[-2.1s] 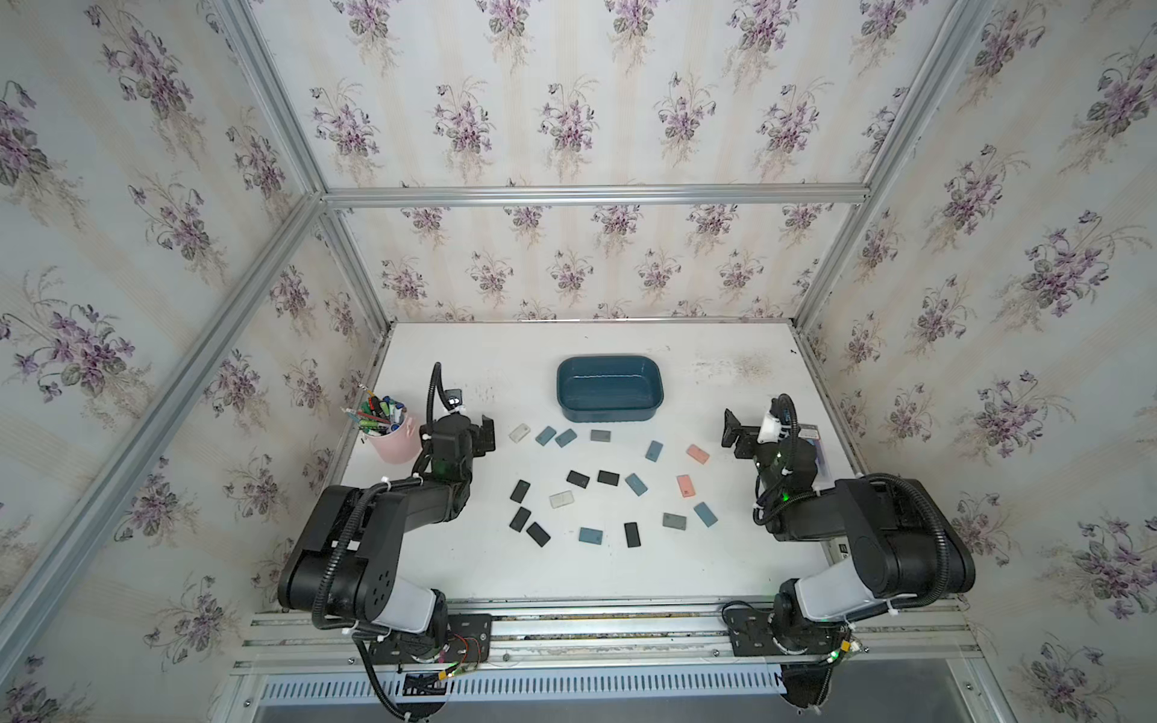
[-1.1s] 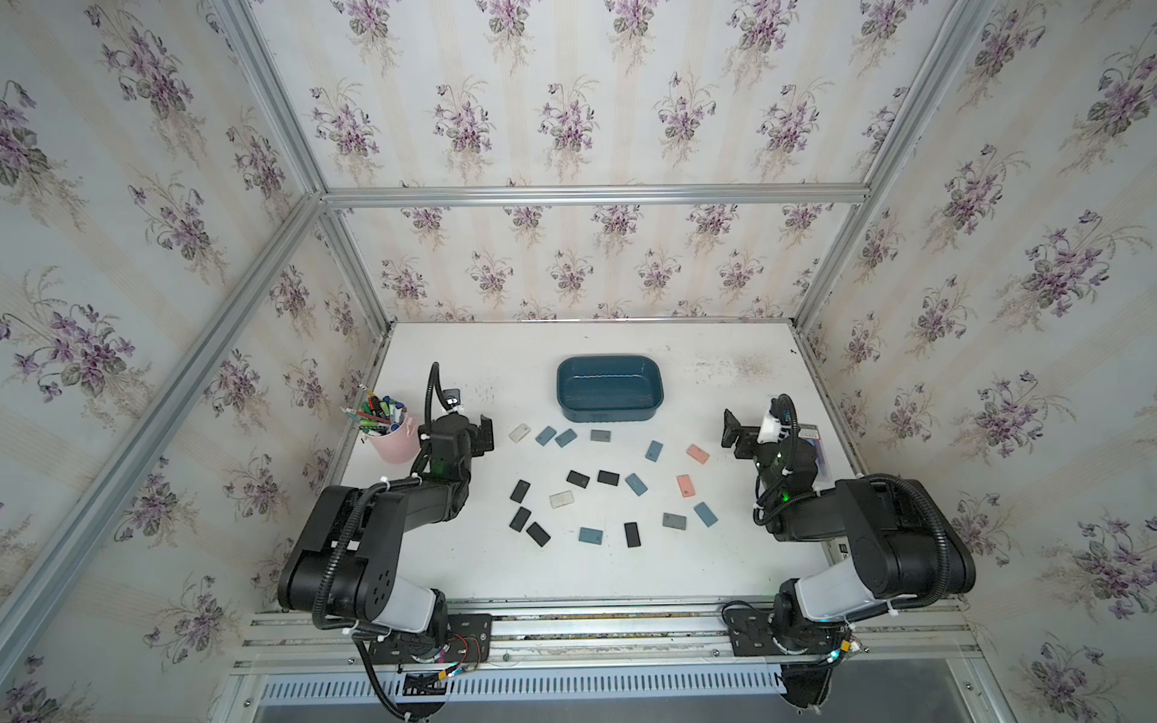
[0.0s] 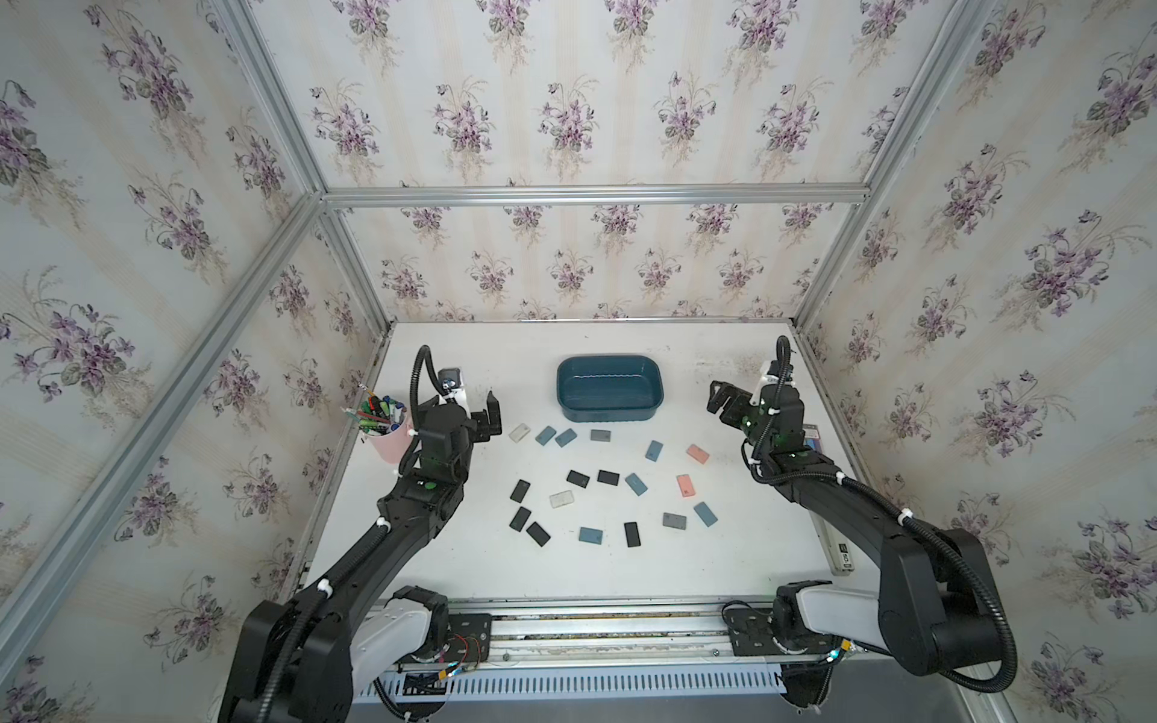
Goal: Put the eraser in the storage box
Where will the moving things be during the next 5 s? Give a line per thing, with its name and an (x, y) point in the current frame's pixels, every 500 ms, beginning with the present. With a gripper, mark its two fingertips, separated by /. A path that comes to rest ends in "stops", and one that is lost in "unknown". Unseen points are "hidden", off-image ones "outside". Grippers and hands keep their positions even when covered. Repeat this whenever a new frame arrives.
left gripper: (477, 414)/(492, 392) (486, 421)/(502, 404) (495, 428)/(512, 416) (491, 439)/(510, 429) (488, 441)/(506, 432) (488, 441)/(506, 432) (488, 441)/(506, 432) (488, 441)/(506, 432) (489, 443)/(508, 434) (490, 445)/(510, 436) (492, 451)/(514, 443)
right gripper: (709, 408)/(714, 381) (696, 434)/(701, 409) (683, 459)/(687, 437) (675, 461)/(680, 438) (677, 463)/(681, 439) (666, 465)/(670, 442) (670, 461)/(673, 440) (673, 461)/(676, 441) (673, 462)/(676, 444) (673, 463)/(676, 448) (652, 439)/(658, 427)

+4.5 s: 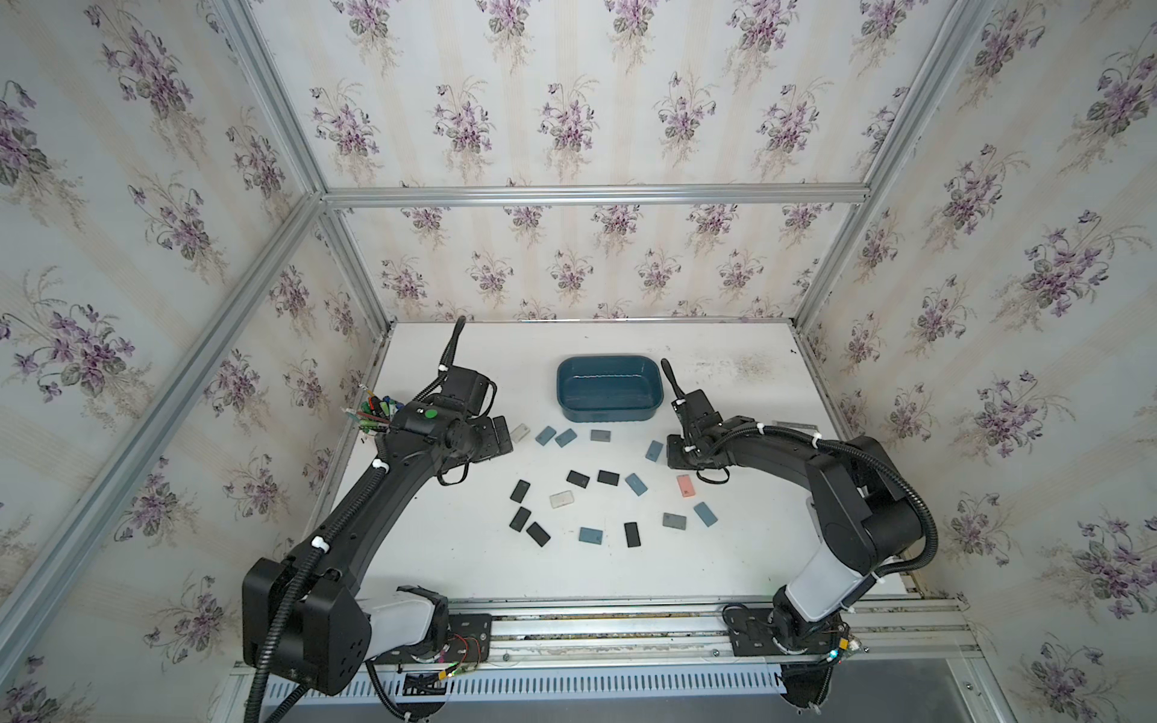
left gripper: (490, 445)/(510, 436) (492, 451)/(514, 443) (493, 458)/(518, 450) (495, 465)/(523, 457) (495, 464)/(523, 457) (495, 463)/(524, 457) (493, 455)/(528, 448) (491, 447)/(531, 438) (488, 439)/(535, 428) stops
right gripper: (673, 463)/(676, 448) (652, 439)/(658, 427) (632, 416)/(640, 406) (611, 392)/(622, 385) (608, 394)/(619, 386) (606, 396)/(616, 387) (613, 392)/(619, 378) (621, 389)/(622, 369) (629, 385)/(625, 360) (647, 397)/(633, 368) (653, 406)/(636, 372)

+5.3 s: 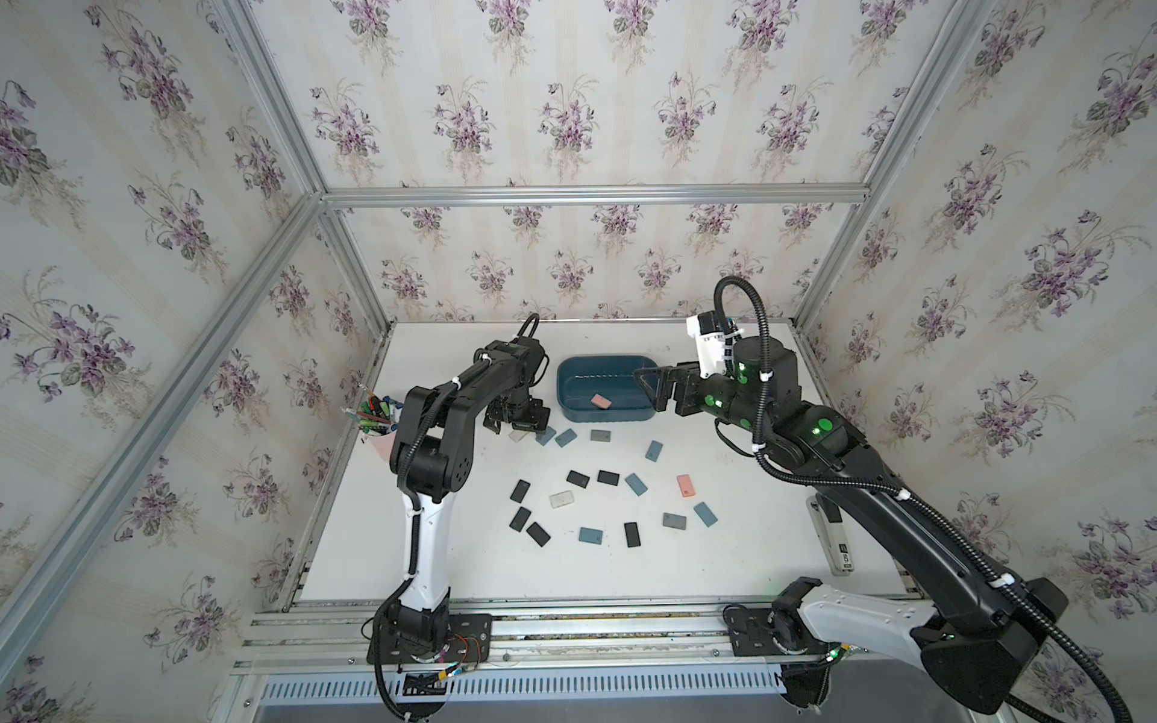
right gripper: (654, 407)/(638, 372) (654, 407)/(637, 372) (653, 407)/(635, 372) (651, 407)/(634, 374) (651, 408)/(632, 376) (649, 410)/(629, 377) (646, 414)/(628, 382) (642, 419)/(624, 389) (637, 422)/(616, 392) stops

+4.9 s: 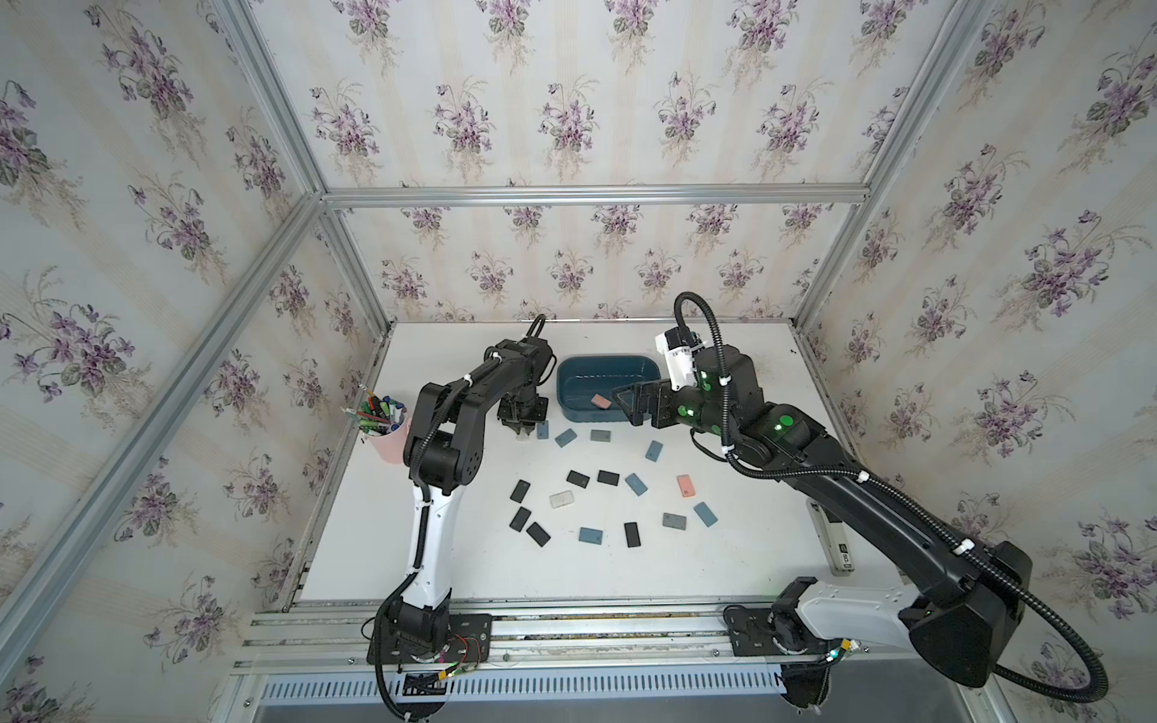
off-white eraser: (523, 430) (518, 428) (526, 405) (593, 389) (598, 401) (598, 399) (597, 399) (597, 399) hidden hidden (582, 401)
left gripper: (515, 430)/(532, 430) (511, 428)/(526, 428) (519, 405)/(535, 405) (586, 389)/(602, 387) (589, 399)/(609, 398) (589, 398)/(613, 398) (594, 400)/(620, 400) (603, 403)/(631, 402) (617, 409)/(646, 403) (585, 411)/(611, 405) (553, 414)/(577, 407)
right gripper: (634, 423)/(613, 392) (636, 423)/(614, 392) (640, 423)/(618, 390) (665, 427)/(645, 389) (682, 439)/(658, 399) (682, 441)/(658, 401) (681, 440)/(657, 399) (680, 439)/(656, 398) (679, 444)/(657, 405) (677, 471)/(660, 439) (674, 497)/(663, 474)

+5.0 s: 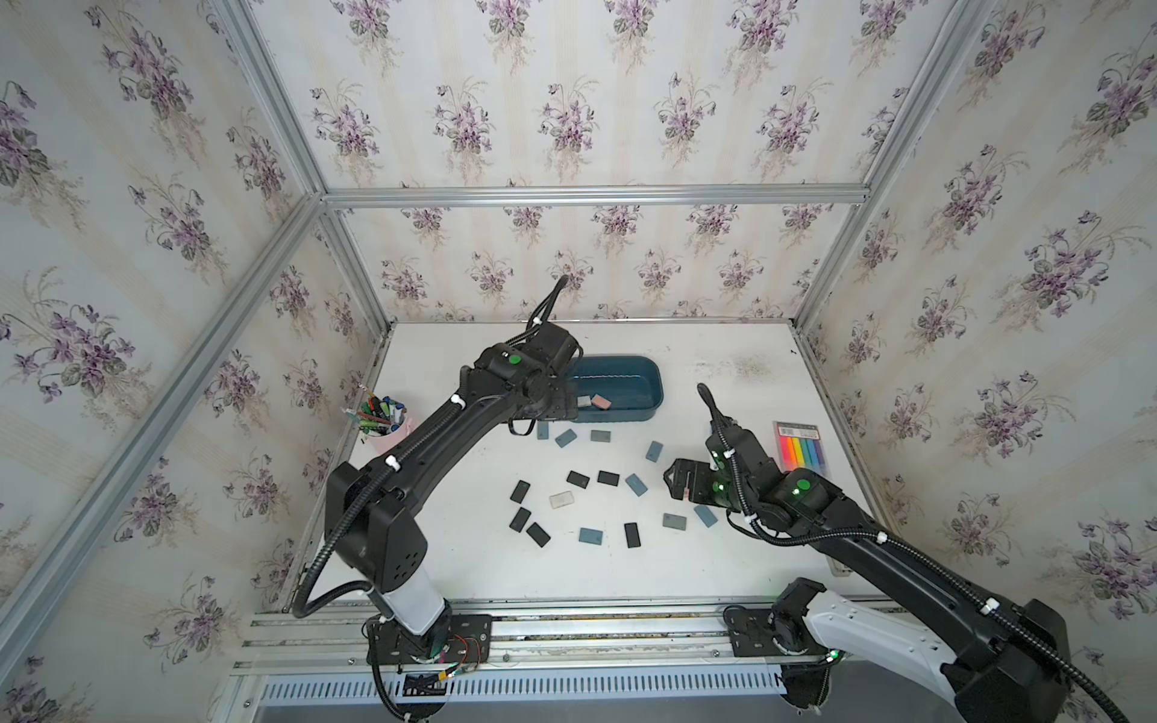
left gripper: (553, 414)/(577, 407) (534, 457)/(565, 454) (527, 479)/(560, 480) (529, 485)/(559, 487) (530, 486)/(560, 489) (529, 486)/(560, 490) (528, 487)/(559, 491) (527, 488)/(557, 491) (526, 488)/(557, 492) (524, 489)/(554, 493) (518, 496)/(548, 498)
right gripper: (674, 497)/(663, 474) (668, 497)/(665, 474) (668, 498)/(668, 474) (672, 497)/(672, 474) (675, 494)/(675, 472) (676, 492)/(677, 473) (676, 494)/(678, 477) (676, 496)/(679, 481) (676, 498)/(680, 484) (670, 476)/(674, 461) (647, 424)/(653, 412)

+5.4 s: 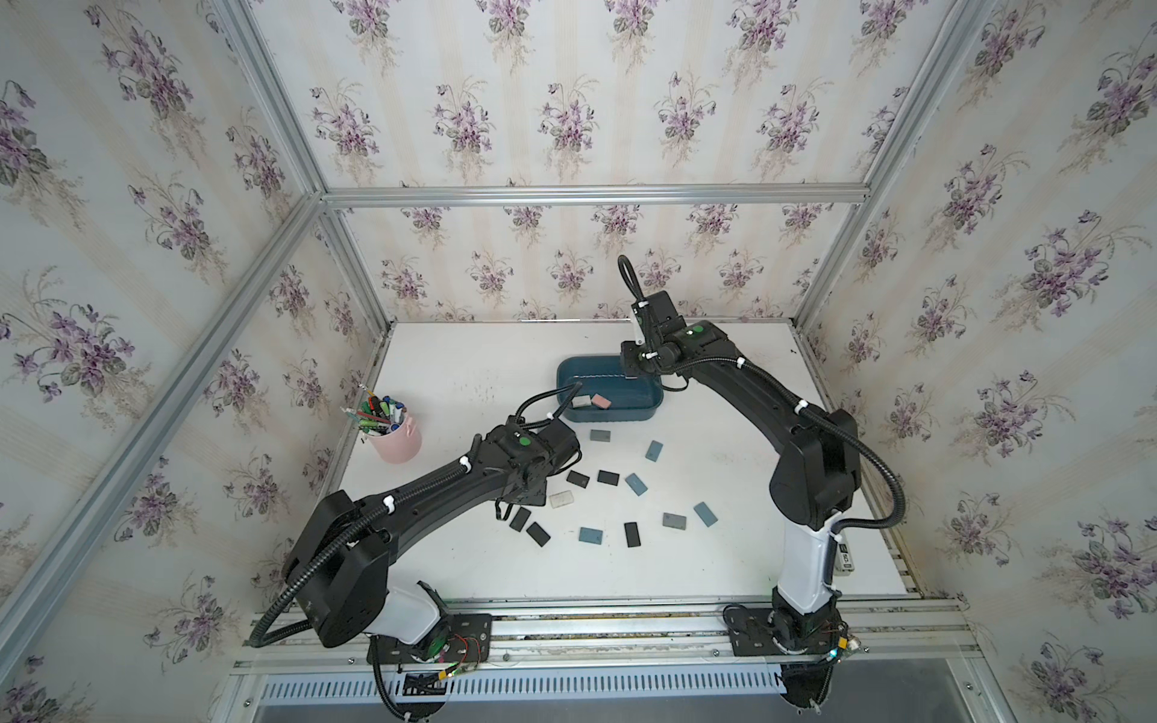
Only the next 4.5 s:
right gripper: (624, 376)/(631, 367) (620, 385)/(631, 380) (615, 393)/(626, 386) (614, 388)/(619, 372) (633, 380)/(631, 357) (660, 384)/(649, 355) (674, 392)/(658, 357) (674, 395)/(657, 358) (665, 401)/(645, 366) (658, 405)/(638, 371)

